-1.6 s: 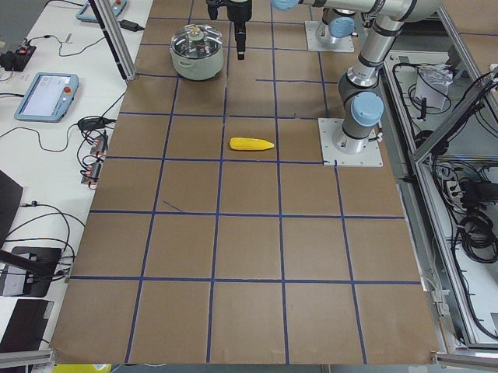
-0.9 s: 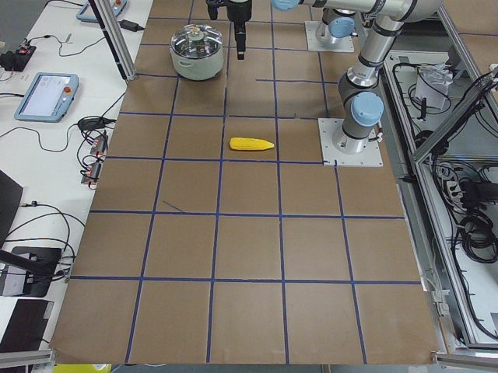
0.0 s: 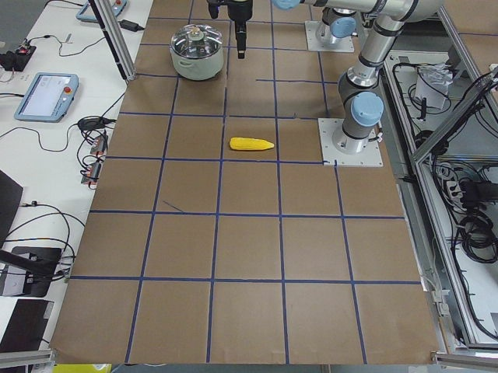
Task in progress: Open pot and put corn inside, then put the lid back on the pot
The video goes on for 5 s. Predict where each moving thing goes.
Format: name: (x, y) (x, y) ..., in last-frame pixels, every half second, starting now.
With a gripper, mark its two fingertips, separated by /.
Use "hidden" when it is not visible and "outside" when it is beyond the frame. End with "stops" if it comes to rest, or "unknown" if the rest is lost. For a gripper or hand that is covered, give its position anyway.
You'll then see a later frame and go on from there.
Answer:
robot's left gripper: (241, 59)/(240, 43) (241, 59)/(240, 43) (241, 59)/(240, 44) (241, 60)/(240, 44) (241, 60)/(240, 44) (241, 60)/(240, 44) (241, 60)/(239, 44) (241, 60)/(240, 44) (241, 61)/(240, 45) (241, 71)/(240, 55) (241, 107)/(242, 90)
robot's right gripper: outside (209, 3)/outside (194, 24)/(197, 12) (190, 34)/(193, 22) (193, 39)/(195, 27) (195, 40)/(197, 29) (195, 40)/(197, 30) (196, 39)/(197, 32) (195, 38)/(196, 31) (192, 23)/(193, 16) outside

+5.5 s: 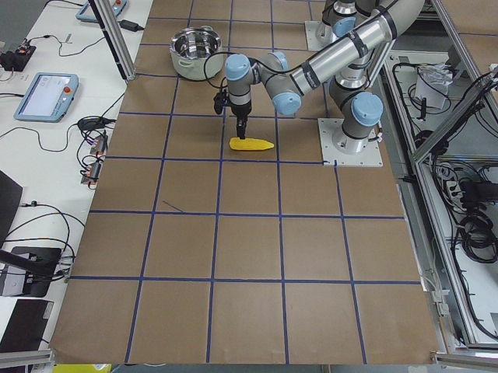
yellow corn cob: (251, 144) (251, 144) (250, 144) (241, 130) (224, 99) (213, 75) (206, 55) (198, 37) (198, 41) (197, 45) (197, 54)
robot's left gripper: (243, 138)/(245, 121) (243, 152)/(245, 135) (244, 152)/(245, 141) (237, 141)/(237, 136) (219, 106)/(219, 102) (199, 67)/(199, 62) (190, 44)/(190, 41) (192, 41)/(192, 37) (191, 44)/(191, 41) (191, 48)/(191, 41) (191, 49)/(191, 36)

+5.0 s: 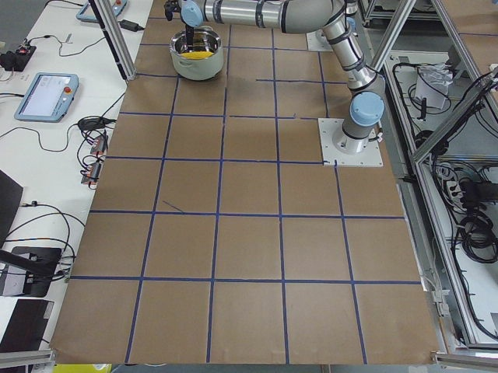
glass pot lid: hidden hidden hidden (204, 21) (199, 29) (196, 36) (196, 39) stops
robot's left gripper: (191, 50)/(191, 36) (197, 59)/(197, 45) (220, 63)/(220, 48) (225, 55)/(225, 40) stops
robot's right gripper: outside outside (215, 4)/outside (203, 18)/(204, 12) (198, 28)/(199, 22) (196, 34)/(197, 28) (195, 40)/(196, 34) (195, 40)/(196, 34) (195, 41)/(196, 34) (186, 31)/(189, 20) (184, 7)/outside

